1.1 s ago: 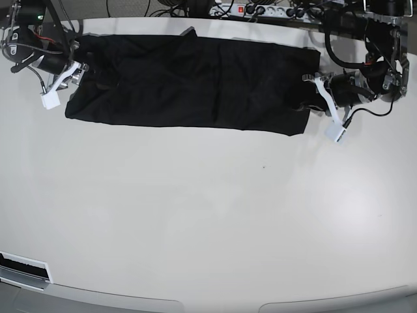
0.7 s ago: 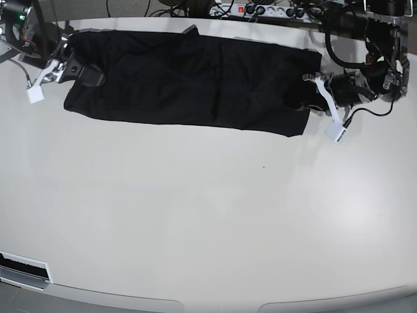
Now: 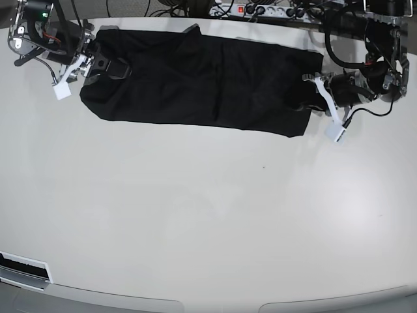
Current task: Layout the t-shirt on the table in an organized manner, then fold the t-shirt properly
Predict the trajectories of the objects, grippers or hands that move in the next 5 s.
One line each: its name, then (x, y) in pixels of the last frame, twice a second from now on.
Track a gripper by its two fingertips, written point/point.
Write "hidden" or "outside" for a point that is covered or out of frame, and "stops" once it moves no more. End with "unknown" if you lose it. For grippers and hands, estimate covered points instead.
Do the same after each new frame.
black t-shirt: (202, 80) (200, 83) (187, 88) (161, 96) (171, 103) (203, 100) (208, 95) (208, 95) (208, 95) (204, 104) (198, 123)
robot's left gripper: (296, 104)/(296, 104) (296, 105)/(295, 105) (295, 105)/(295, 105) (295, 104)/(295, 104) (296, 104)/(296, 104) (305, 123)/(305, 123) (334, 141)/(334, 141) (305, 125)/(305, 125) (232, 59)/(232, 59) (239, 52)/(239, 52) (260, 122)/(260, 122)
robot's right gripper: (127, 75)/(119, 73) (119, 83)/(111, 81) (92, 104)/(91, 104) (61, 117)/(60, 118) (99, 122)/(98, 124) (210, 103)/(208, 105) (294, 67)/(274, 109) (203, 161)/(202, 162) (183, 169)/(182, 170) (183, 155)/(183, 156) (154, 141)/(153, 142)

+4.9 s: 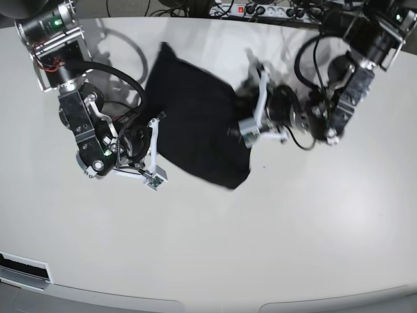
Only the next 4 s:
black t-shirt: (196, 121) (212, 138) (212, 138) (223, 134) stops
robot's left gripper: (252, 106)/(252, 105) (288, 191)/(288, 191) (327, 214)/(327, 214) (319, 150)/(319, 150) (302, 112)/(302, 112) (305, 29)/(305, 28) outside outside outside
robot's right gripper: (158, 144)/(157, 144) (137, 147)/(136, 147) (166, 125)/(165, 126) (181, 84)/(180, 85) (188, 91)/(188, 92) (128, 31)/(127, 32) outside outside outside

